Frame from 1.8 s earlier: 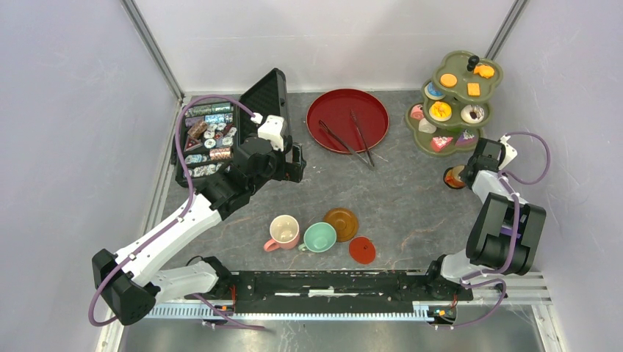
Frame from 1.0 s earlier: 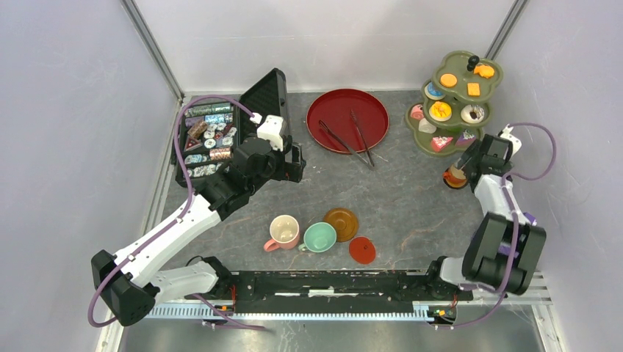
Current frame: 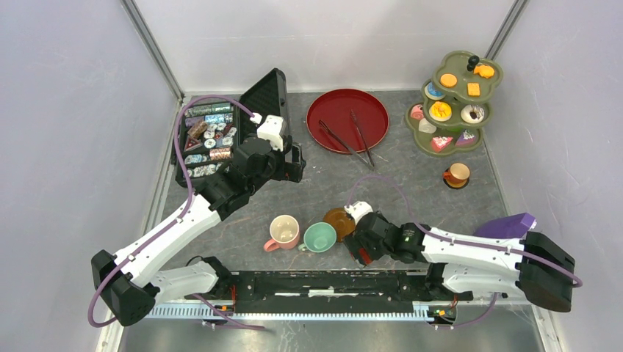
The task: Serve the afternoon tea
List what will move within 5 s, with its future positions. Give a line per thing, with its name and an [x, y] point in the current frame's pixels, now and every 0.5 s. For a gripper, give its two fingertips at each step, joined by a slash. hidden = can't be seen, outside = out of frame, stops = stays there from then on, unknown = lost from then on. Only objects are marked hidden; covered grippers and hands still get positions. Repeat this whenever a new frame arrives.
red coaster: [362, 250] [362, 252] [386, 222] [404, 204] [414, 198] [414, 198] hidden hidden hidden hidden hidden
robot's right gripper: [354, 257]/[374, 241] [349, 259]/[370, 243] [376, 224]/[399, 223] [403, 189]/[425, 195] [405, 184]/[431, 187] [399, 211]/[423, 214] [401, 193]/[420, 197] [412, 185]/[430, 191] [417, 183]/[436, 189] [424, 183]/[442, 189] [395, 185]/[421, 184]

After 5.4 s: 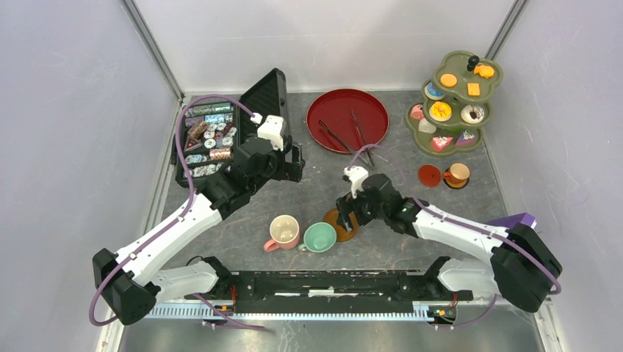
mint green cup: [319, 237] [318, 238] [320, 233] [357, 204] [367, 201] [364, 203] [393, 191] [420, 180] [429, 169] [432, 164] [433, 166]
robot's right gripper: [337, 221]/[355, 208] [323, 231]/[337, 221] [333, 222]/[333, 222] [371, 198]/[371, 198] [380, 202]/[383, 202] [375, 201]/[375, 201] [407, 189]/[407, 189] [437, 179]/[437, 179] [445, 167]/[445, 167] stops

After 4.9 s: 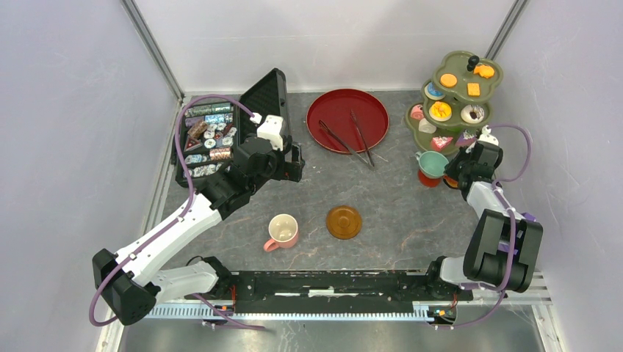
brown wooden saucer: [344, 222] [344, 222] [344, 222] [344, 222] [344, 223] hidden hidden [398, 178] stops
robot's left gripper: [275, 155]/[303, 161] [275, 155]/[303, 161] [275, 155]/[303, 161] [274, 155]/[302, 161] [273, 156]/[302, 162] [274, 157]/[302, 163] [274, 157]/[302, 163] [274, 157]/[302, 163] [274, 157]/[302, 163] [254, 155]/[284, 156] [229, 153]/[260, 147]
robot's right gripper: [448, 166]/[448, 166] [445, 169]/[448, 171] [424, 147]/[445, 151] [332, 214]/[347, 195] [333, 235]/[345, 219] [367, 209]/[375, 205] [384, 184]/[393, 183] [383, 178]/[393, 176] [376, 168]/[396, 166] [315, 185]/[333, 176] [282, 217]/[299, 209]

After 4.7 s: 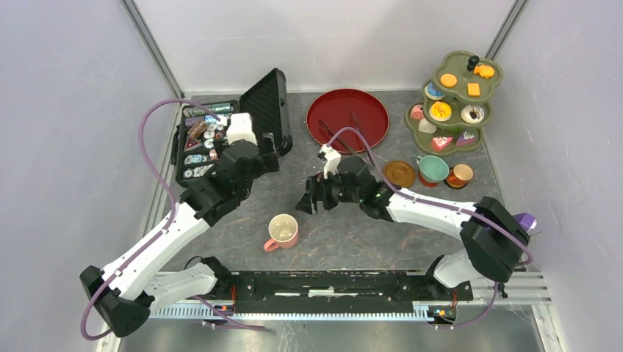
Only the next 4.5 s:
pink mug: [282, 231] [282, 231] [295, 224] [368, 165] [399, 160] stops
robot's right gripper: [297, 205]/[313, 197] [283, 221]/[295, 214] [304, 209]/[304, 209] [400, 148]/[400, 148] [417, 157]/[417, 157] [414, 159]/[414, 159] [415, 161]/[415, 161] [413, 159]/[416, 160] [408, 149]/[434, 150] [427, 140]/[462, 134]

